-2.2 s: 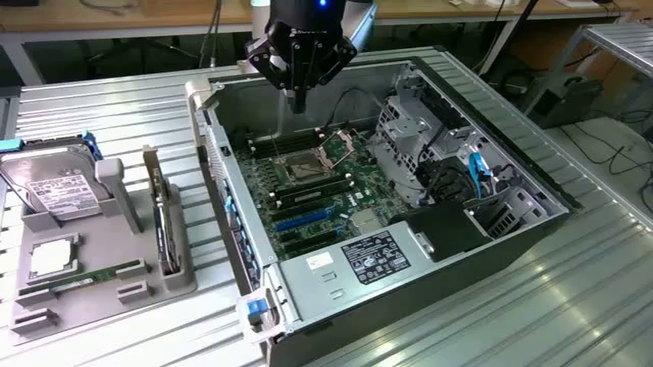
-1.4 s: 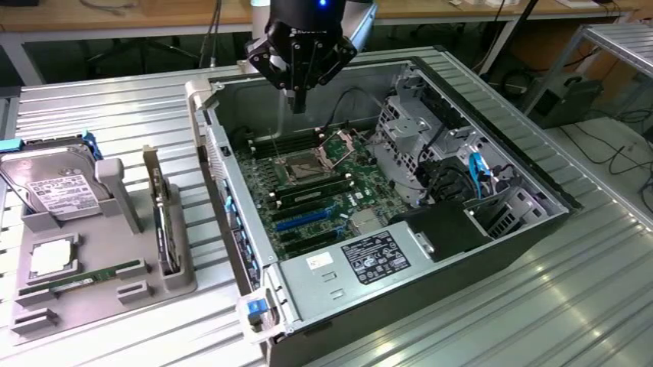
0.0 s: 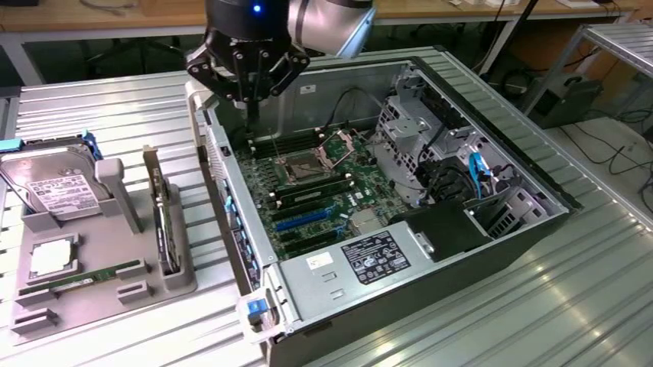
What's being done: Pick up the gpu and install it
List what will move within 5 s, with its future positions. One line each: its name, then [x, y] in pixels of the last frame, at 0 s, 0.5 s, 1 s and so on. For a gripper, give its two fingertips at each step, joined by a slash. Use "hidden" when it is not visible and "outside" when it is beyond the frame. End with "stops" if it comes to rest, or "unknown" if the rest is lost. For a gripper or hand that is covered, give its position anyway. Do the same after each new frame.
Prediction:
gripper: [254, 121]/[253, 121] [224, 130]/[223, 130] [198, 140]/[198, 140] [177, 150]/[176, 150] [157, 159]/[156, 159] [147, 168]/[146, 169] [147, 169]/[146, 169] [147, 169]/[146, 169] [147, 169]/[146, 169] [157, 167]/[135, 170] [163, 169]/[132, 175]

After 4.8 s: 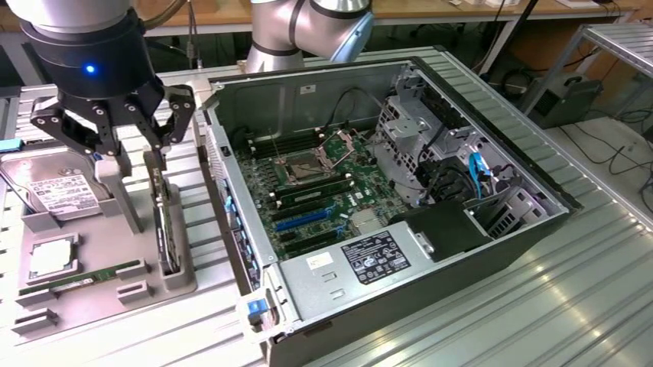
gripper: [162, 167]/[131, 172] [163, 173]/[133, 178] [165, 180]/[135, 185] [166, 188]/[137, 193] [168, 198]/[140, 203] [170, 204]/[142, 209] [171, 209]/[144, 214] [173, 214]/[146, 219] [174, 218]/[147, 222] stops

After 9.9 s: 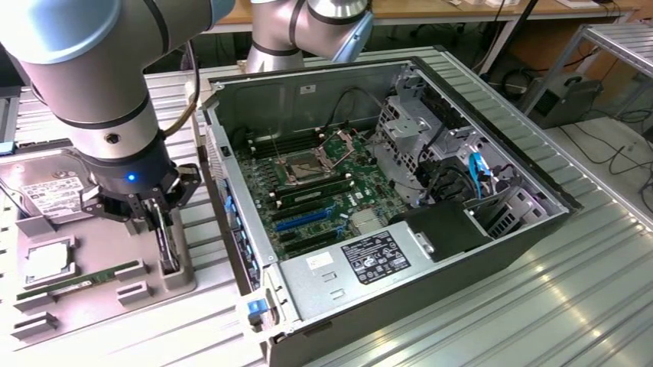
graphics card: [161, 222] [161, 222] [161, 222] [159, 218] [157, 212] [154, 204] [151, 197] [146, 181] [146, 165] [151, 149] [166, 137]
gripper: [167, 223]/[155, 227] [168, 223]/[155, 226] [167, 222]/[155, 226] [166, 220]/[153, 223] [164, 214]/[151, 217] [162, 207]/[148, 210] [158, 197]/[144, 200] [153, 184]/[138, 187] [153, 169]/[137, 172] [160, 156]/[143, 160] [170, 141]/[152, 144]

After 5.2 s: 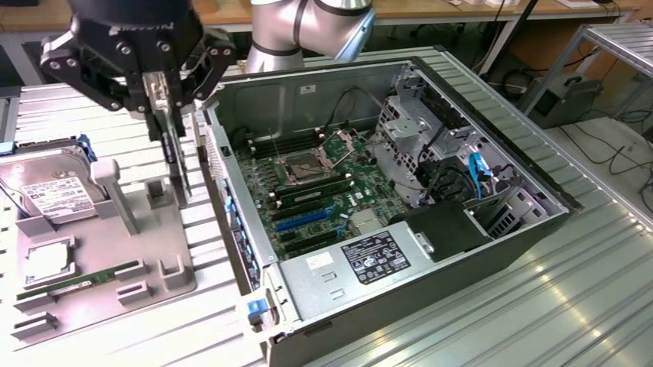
graphics card: [171, 133] [197, 131] [222, 130] [247, 128] [272, 128] [292, 129] [308, 129] [323, 128] [338, 128] [349, 128] [349, 128]
gripper: [177, 132]/[159, 135] [201, 121]/[183, 124] [223, 117]/[206, 119] [247, 113]/[231, 115] [274, 112]/[259, 113] [295, 113]/[282, 115] [311, 114]/[298, 115] [326, 114]/[314, 116] [344, 116]/[333, 117] [353, 118]/[342, 119] [353, 118]/[342, 119]

